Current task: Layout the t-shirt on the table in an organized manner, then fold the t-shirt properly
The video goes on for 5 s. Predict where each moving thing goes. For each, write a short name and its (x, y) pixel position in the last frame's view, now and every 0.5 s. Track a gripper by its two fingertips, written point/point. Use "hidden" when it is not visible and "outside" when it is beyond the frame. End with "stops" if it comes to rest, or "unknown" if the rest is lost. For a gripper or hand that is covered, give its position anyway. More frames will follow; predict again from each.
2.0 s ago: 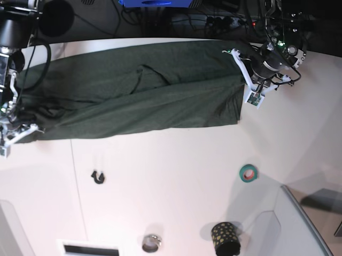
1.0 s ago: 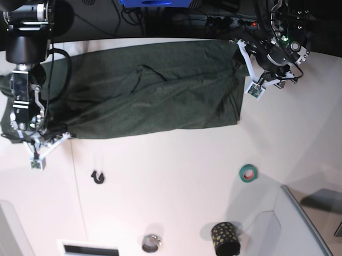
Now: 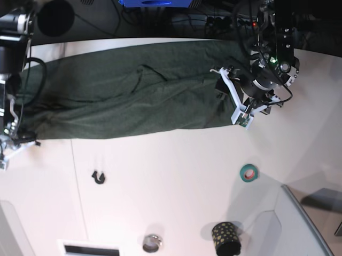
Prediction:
dark green t-shirt: (130, 90) (130, 90) (130, 90) (130, 90) (130, 90) (128, 90) (138, 89) (145, 89) (127, 91) (114, 92) (108, 92)
robot's left gripper: (242, 105)/(221, 95) (227, 79)/(227, 79) (260, 105)/(260, 105) (268, 76)/(243, 75) (245, 90)/(223, 91) (221, 84)/(210, 84) (228, 86)/(227, 85) (248, 94)/(246, 94) (197, 106)/(195, 106) (149, 107)/(147, 107) (126, 107)/(124, 106)
robot's right gripper: (19, 150)/(19, 150) (18, 136)/(18, 136) (14, 162)/(14, 162) (25, 139)/(25, 139) (24, 140)/(24, 140) (24, 140)/(24, 140) (26, 137)/(26, 137) (31, 139)/(31, 139) stops

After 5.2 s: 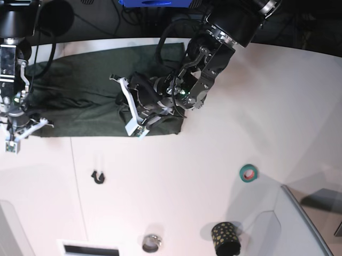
dark green t-shirt: (107, 92) (105, 92) (104, 92) (103, 92) (102, 92) stops
robot's left gripper: (122, 101)/(120, 100) (109, 100)/(108, 99) (106, 104)/(105, 103) (96, 102)/(95, 100) (93, 106)/(80, 89) (153, 150)/(150, 149) (295, 94)/(295, 94) (287, 86)/(287, 86) (287, 86)/(287, 86) (286, 79)/(286, 79) (286, 80)/(286, 80)
robot's right gripper: (30, 140)/(30, 140) (29, 140)/(29, 140) (21, 139)/(21, 139) (22, 139)/(22, 139) (23, 139)/(23, 139) (61, 147)/(61, 147) (138, 129)/(127, 133) (132, 114)/(117, 121) (123, 113)/(121, 114) (114, 120)/(113, 121) (84, 134)/(72, 136)

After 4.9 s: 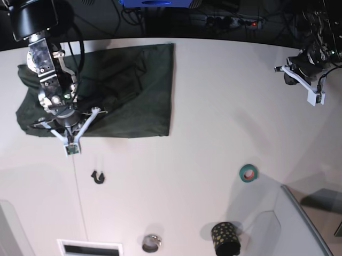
robot's right gripper: (84, 135)/(82, 135) (116, 117)/(101, 123) (147, 85)/(131, 95) (146, 87)/(131, 96) (137, 93)/(134, 95) (115, 88)/(114, 89) (89, 81)/(87, 81) (87, 81)/(68, 84) (89, 124)/(68, 126) (111, 109)/(109, 109) (65, 113)/(64, 113)

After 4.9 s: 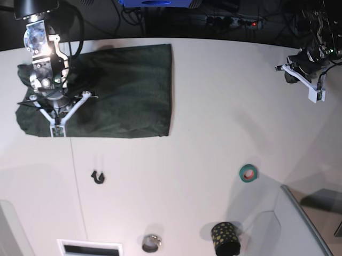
dark green t-shirt: (99, 93) (99, 93) (99, 93) (99, 93) (99, 93) (99, 93) (99, 93) (99, 93) (100, 93) (103, 93) (109, 91)
robot's left gripper: (287, 78)/(287, 78) (287, 78)/(287, 78) (286, 78)/(286, 78) (287, 77)/(287, 77) (272, 79)/(272, 79) (227, 89)/(227, 89) (191, 89)/(191, 89) (180, 95)/(180, 95) (171, 101)/(171, 101) stops
robot's right gripper: (73, 113)/(72, 113) (102, 130)/(101, 130) (73, 154)/(68, 154) (35, 152)/(19, 150) (12, 116)/outside (31, 107)/(15, 97) (33, 106)/(17, 95) (47, 111)/(32, 102) (55, 104)/(39, 96) (65, 105)/(49, 99) (62, 96)/(60, 96)

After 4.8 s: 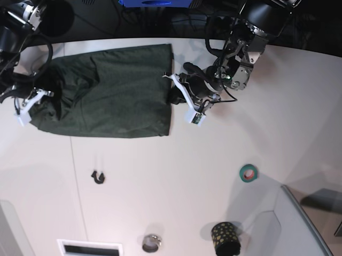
dark green t-shirt: (106, 92) (112, 90) (119, 89) (124, 89) stops
robot's left gripper: (170, 99)/(170, 99) (170, 99)/(170, 99) (155, 94)/(155, 94) (152, 97)/(152, 97) (152, 97)/(152, 97) (165, 105)/(165, 105) (249, 95)/(249, 95) (263, 90)/(263, 90) (260, 89)/(260, 89) (260, 89)/(260, 89) (261, 92)/(261, 92)
robot's right gripper: (61, 96)/(59, 96) (60, 99)/(59, 99) (92, 106)/(90, 107) (121, 100)/(119, 101) (129, 99)/(127, 100) (142, 92)/(126, 100) (161, 83)/(146, 94) (77, 128)/(76, 128) (113, 111)/(112, 111) (161, 120)/(160, 120) (110, 86)/(91, 94)

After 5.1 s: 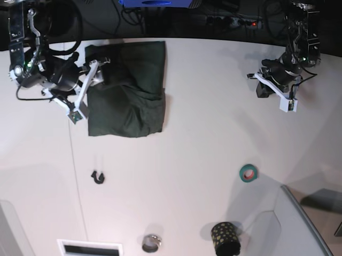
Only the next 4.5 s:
robot's left gripper: (260, 94)/(260, 94) (261, 89)/(261, 89) (261, 89)/(261, 89) (261, 89)/(261, 89) (261, 88)/(261, 88) (265, 85)/(265, 85) stops
robot's right gripper: (113, 84)/(94, 92) (117, 84)/(100, 90) (119, 81)/(118, 82) (159, 56)/(158, 57) (185, 48)/(176, 64) (141, 81)/(141, 81) (146, 67)/(146, 67) (138, 64)/(138, 64) (161, 69)/(161, 69) (146, 123)/(146, 123)

